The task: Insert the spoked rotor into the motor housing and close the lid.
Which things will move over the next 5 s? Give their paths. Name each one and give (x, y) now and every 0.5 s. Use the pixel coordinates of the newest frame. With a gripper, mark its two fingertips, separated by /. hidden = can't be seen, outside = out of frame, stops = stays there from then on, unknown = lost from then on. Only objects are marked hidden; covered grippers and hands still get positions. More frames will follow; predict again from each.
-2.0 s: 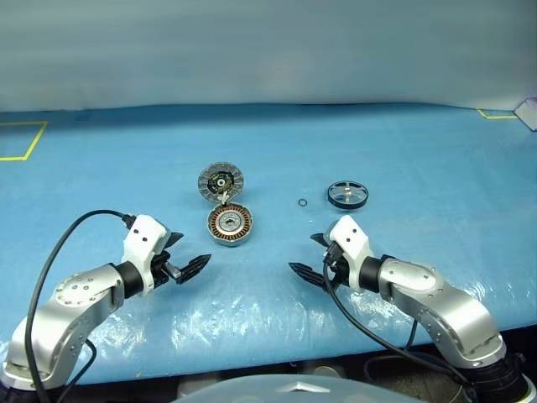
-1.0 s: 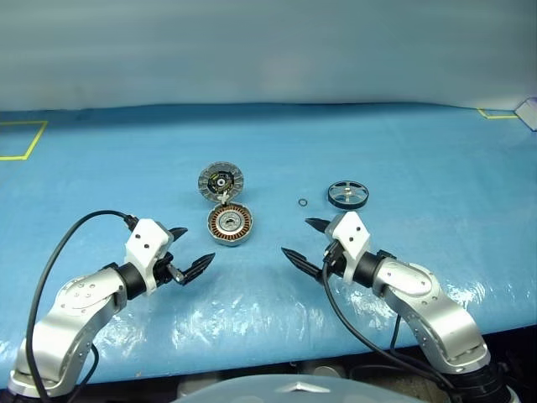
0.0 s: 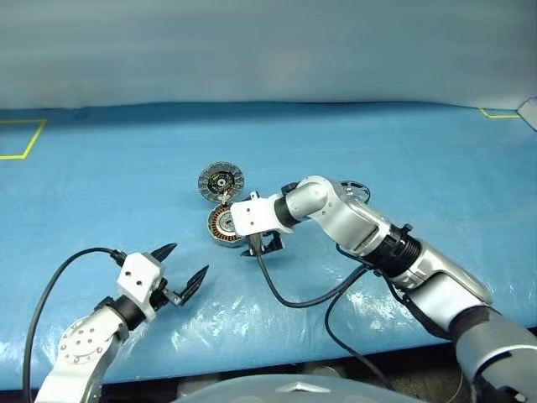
motor housing with copper coils: (229, 224) (229, 224) (229, 227) (230, 243) (232, 262) stops
round metal lid: (220, 182) (220, 182) (221, 185) (228, 200) (234, 216) (229, 212) stops
left gripper: (177, 243)/(208, 265) (174, 251)/(206, 273) (174, 246)/(206, 268) (173, 246)/(205, 268) (173, 249)/(204, 270) (173, 249)/(205, 270) (176, 248)/(207, 271) (187, 246)/(216, 275) (195, 247)/(223, 279) stops
right gripper: (241, 202)/(240, 254) (236, 207)/(238, 256) (231, 213)/(233, 245) (238, 230)/(240, 264) (239, 248)/(239, 287) (240, 234)/(233, 286) (270, 210)/(258, 244) (302, 209)/(277, 219) (308, 204)/(287, 209) (309, 200)/(291, 203) (304, 202)/(293, 204)

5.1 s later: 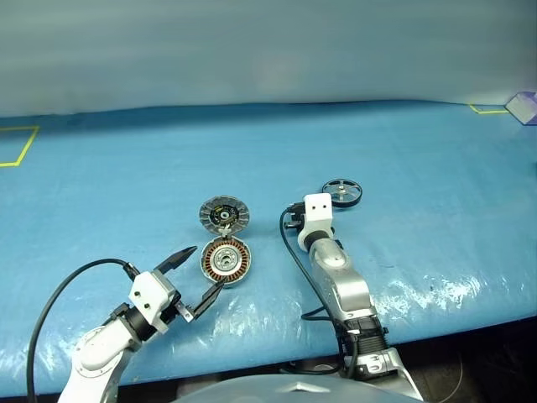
small black ring: hidden (274, 213) (240, 238) (230, 249) (224, 259) stops
left gripper: (197, 246)/(225, 280) (189, 245)/(218, 276) (187, 253)/(217, 282) (190, 257)/(220, 286) stops
right gripper: (303, 202)/(293, 205) (279, 209)/(269, 216) (243, 233)/(237, 244) (232, 243)/(226, 254) (226, 251)/(220, 261) (223, 249)/(216, 260) (227, 247)/(216, 265) (228, 248)/(218, 264) (225, 251)/(221, 260) stops

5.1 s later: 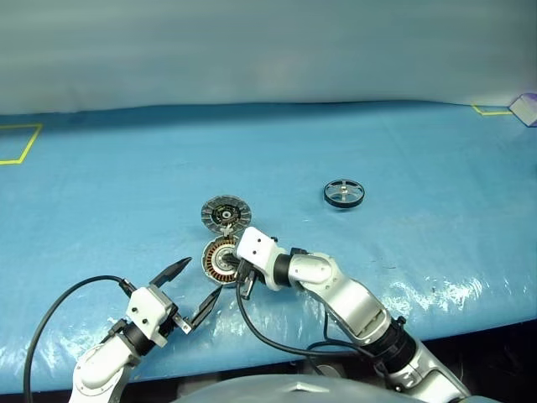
spoked rotor: (344, 194) (344, 194) (347, 194) (348, 194) (348, 194) (348, 194) (347, 194) (349, 195) (345, 195) (336, 195) (305, 223)
left gripper: (191, 258)/(222, 285) (191, 260)/(222, 287) (198, 251)/(227, 281) (208, 249)/(236, 280) (218, 250)/(247, 281) (226, 251)/(255, 281) (226, 252)/(256, 282) (227, 252)/(256, 283) (222, 251)/(251, 282) (213, 249)/(242, 280) (203, 249)/(232, 279)
right gripper: (223, 255)/(222, 259) (224, 251)/(223, 256) (286, 225)/(284, 228) (316, 204)/(312, 210) (335, 185)/(327, 196) (351, 173)/(339, 187) (351, 179)/(339, 194) (352, 184)/(342, 198) (347, 187)/(339, 200) (339, 188)/(332, 200) (310, 218)/(304, 230)

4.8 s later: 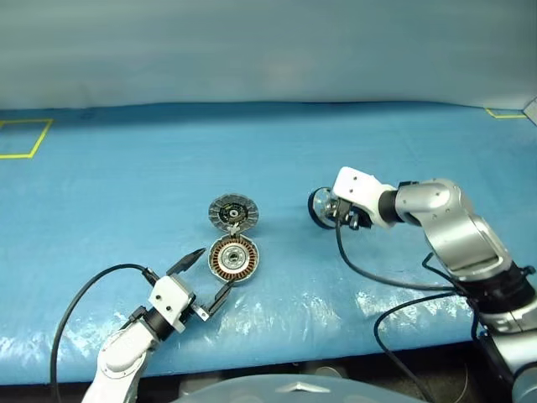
spoked rotor: (326, 208) (273, 245) (237, 245) (237, 248) (236, 253) (230, 256) stops
left gripper: (206, 249)/(234, 279) (199, 249)/(228, 279) (198, 253)/(228, 282) (199, 253)/(229, 281) (199, 253)/(229, 281) (200, 253)/(230, 281) (201, 250)/(230, 280) (201, 253)/(231, 282) (201, 252)/(231, 281) (203, 251)/(233, 280) (214, 252)/(244, 284)
right gripper: (331, 202)/(325, 214) (278, 242)/(272, 255) (243, 242)/(237, 255) (242, 245)/(237, 258) (240, 248)/(235, 263) (237, 239)/(229, 269) (231, 234)/(226, 249) (221, 245)/(219, 249) (228, 239)/(227, 243) (271, 231)/(269, 234) (270, 159)/(268, 162)

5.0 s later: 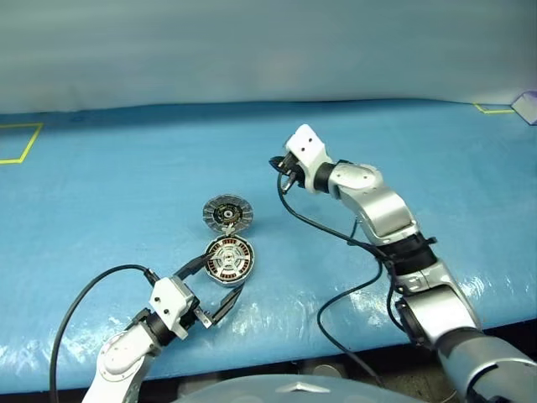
round metal lid: (228, 214) (226, 226) (224, 241) (227, 258) stops
left gripper: (214, 252)/(244, 284) (210, 259)/(240, 289) (206, 266)/(237, 293) (200, 272)/(232, 297) (187, 271)/(215, 289) (197, 280)/(201, 284) (202, 272)/(205, 275) (206, 271)/(209, 275) stops
right gripper: (270, 159)/(268, 162) (245, 192)/(244, 196) (228, 230)/(227, 234) (222, 263)/(221, 267) (226, 275)/(225, 280) (224, 273)/(224, 277) (234, 237)/(227, 248) (230, 226)/(203, 254) (228, 232)/(204, 264) (228, 235)/(205, 265) (228, 236)/(210, 265)

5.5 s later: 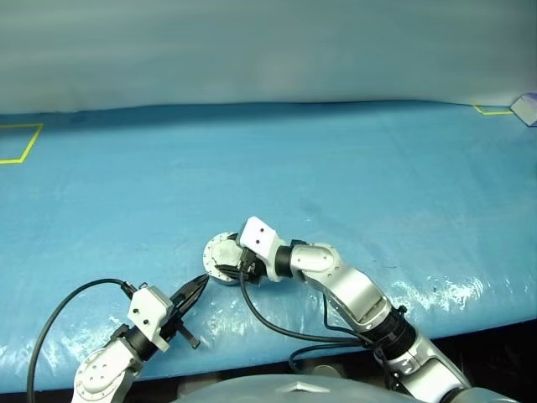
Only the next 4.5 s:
left gripper: (206, 274)/(209, 276) (206, 268)/(208, 271) (205, 268)/(207, 271) (205, 269)/(207, 272) (174, 239)/(177, 242) (200, 218)/(202, 221) (205, 230)/(207, 233) (210, 239)/(212, 242) (213, 239)/(214, 243) (215, 239)/(216, 243)
right gripper: (228, 237)/(215, 266) (225, 233)/(211, 262) (222, 235)/(209, 264) (219, 236)/(207, 266) (219, 236)/(207, 266) (218, 237)/(206, 266) (218, 237)/(206, 267) (229, 242)/(215, 271) (260, 263)/(246, 282) (239, 264)/(244, 270)

